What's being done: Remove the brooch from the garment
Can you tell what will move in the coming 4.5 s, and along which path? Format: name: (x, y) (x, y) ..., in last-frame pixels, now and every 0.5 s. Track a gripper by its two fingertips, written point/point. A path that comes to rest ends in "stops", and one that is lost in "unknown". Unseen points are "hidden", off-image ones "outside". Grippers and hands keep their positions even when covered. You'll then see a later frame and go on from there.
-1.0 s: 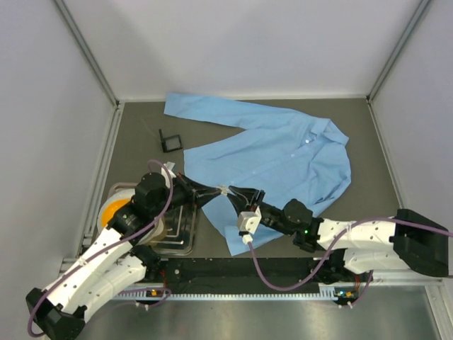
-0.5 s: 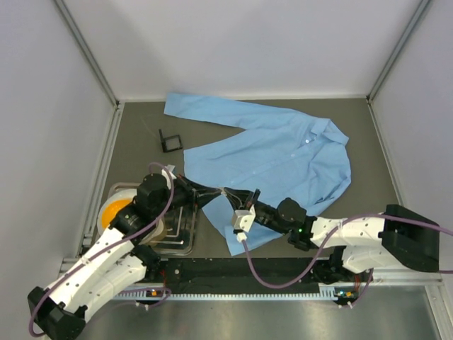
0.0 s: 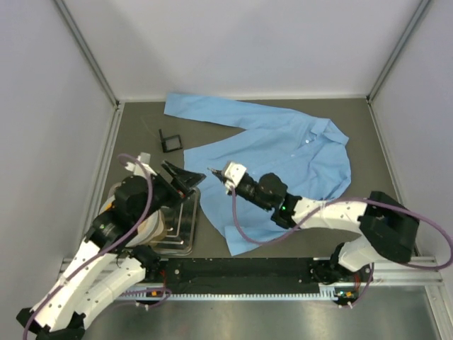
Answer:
small pale leaf-shaped brooch: (210, 169) (190, 145) (174, 139) (174, 139) hidden hidden hidden hidden hidden (174, 144)
robot's left gripper: (192, 189)/(203, 175) (155, 178)/(175, 171) (158, 179)/(179, 175) (162, 180)/(183, 176) (165, 179)/(185, 176) (167, 180)/(188, 177) (169, 179)/(190, 177) (171, 180)/(191, 178) (172, 181)/(192, 179) (179, 176)/(199, 174)
robot's right gripper: (213, 171)/(214, 171) (188, 150)/(188, 150) (172, 142)/(172, 142) (173, 143)/(173, 144) (172, 145)/(172, 145) (171, 146)/(172, 147) (169, 146)/(173, 148) (170, 147)/(175, 150) (175, 141)/(183, 144) (233, 144)/(252, 142)

